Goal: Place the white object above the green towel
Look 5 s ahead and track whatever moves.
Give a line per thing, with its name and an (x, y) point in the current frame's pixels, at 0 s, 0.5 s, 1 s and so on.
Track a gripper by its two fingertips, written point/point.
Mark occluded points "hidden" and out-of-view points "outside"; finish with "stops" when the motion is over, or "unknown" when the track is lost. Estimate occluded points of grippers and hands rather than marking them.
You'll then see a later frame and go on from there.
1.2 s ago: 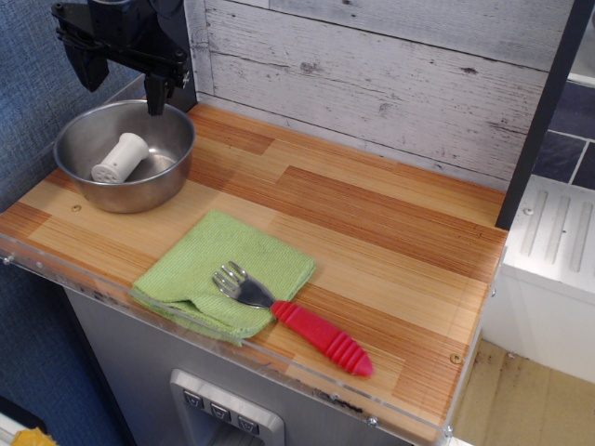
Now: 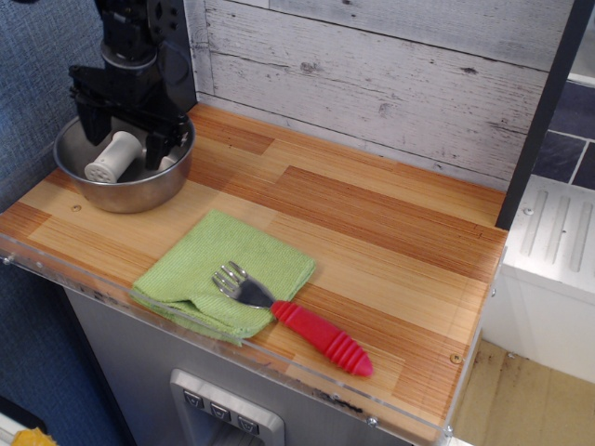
white salt shaker: (113, 159) (112, 158) (111, 157) (117, 151) (154, 123) (200, 108) (273, 148) (317, 193) (342, 225) (343, 232) (330, 225)
black robot gripper: (96, 143)/(152, 169) (95, 151)/(143, 172) (94, 158)/(134, 176) (101, 159)/(134, 173) (136, 129)/(172, 144) (181, 112)/(218, 128) (253, 149)/(289, 167) (297, 193)/(332, 213) (323, 225)/(356, 248) (313, 229)/(358, 263) (298, 202)/(350, 240)

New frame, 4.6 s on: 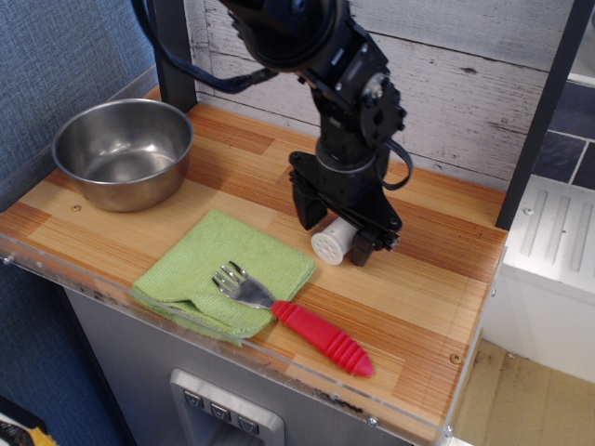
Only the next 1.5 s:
white salt shaker: (342, 231) (327, 224) (306, 210) (287, 198)
black robot gripper: (308, 229)/(358, 265) (295, 195)/(348, 234) (288, 141)/(347, 180) (260, 74)/(328, 113)

